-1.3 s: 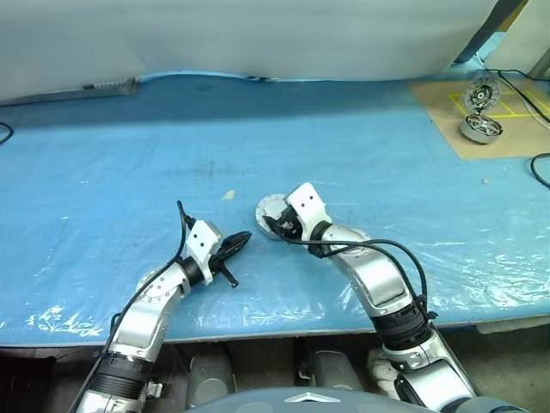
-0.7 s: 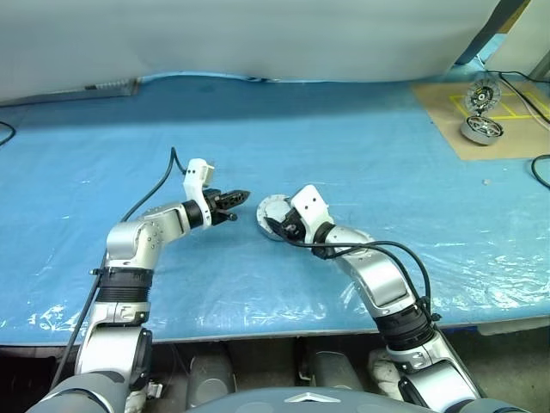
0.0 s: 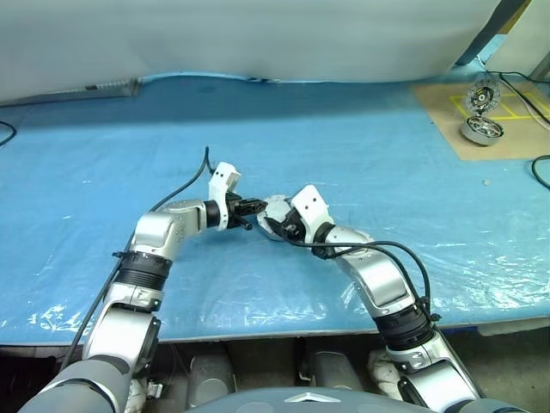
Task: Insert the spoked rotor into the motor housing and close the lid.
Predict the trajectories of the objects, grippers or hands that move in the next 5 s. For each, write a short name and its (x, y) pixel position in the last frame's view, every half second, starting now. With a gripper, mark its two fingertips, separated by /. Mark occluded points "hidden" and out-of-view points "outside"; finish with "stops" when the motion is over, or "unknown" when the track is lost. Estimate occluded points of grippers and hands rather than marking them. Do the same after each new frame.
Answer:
grey round lid: (278, 214) (281, 215) (285, 216) (287, 217) (285, 218) (289, 204) (289, 183) (272, 180) (263, 183) (255, 177) (248, 165)
round metal motor housing: (278, 219) (280, 220) (284, 222) (287, 223) (285, 223) (289, 209) (289, 188) (272, 185) (263, 188) (256, 182) (249, 170)
left gripper: (267, 204)/(260, 209) (270, 204)/(264, 210) (273, 205)/(267, 211) (275, 206)/(269, 212) (273, 205)/(267, 211) (268, 189)/(261, 199) (263, 168)/(256, 189) (264, 172)/(260, 200) (266, 172)/(260, 199) (260, 168)/(254, 190) (254, 155)/(249, 176)
right gripper: (266, 218)/(286, 200) (271, 219)/(287, 209) (279, 220)/(289, 221) (286, 222)/(291, 231) (291, 225)/(295, 234) (296, 213)/(300, 223) (295, 193)/(299, 205) (278, 190)/(283, 202) (275, 194)/(279, 204) (286, 202)/(300, 202) (293, 210)/(323, 199)

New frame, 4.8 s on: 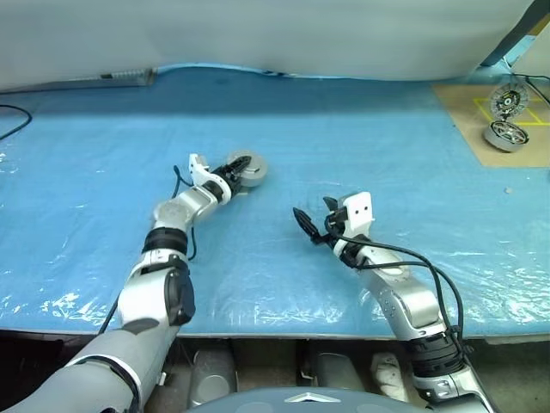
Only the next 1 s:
left gripper: (251, 157)/(247, 176) (252, 162)/(247, 181) (234, 193)/(229, 200)

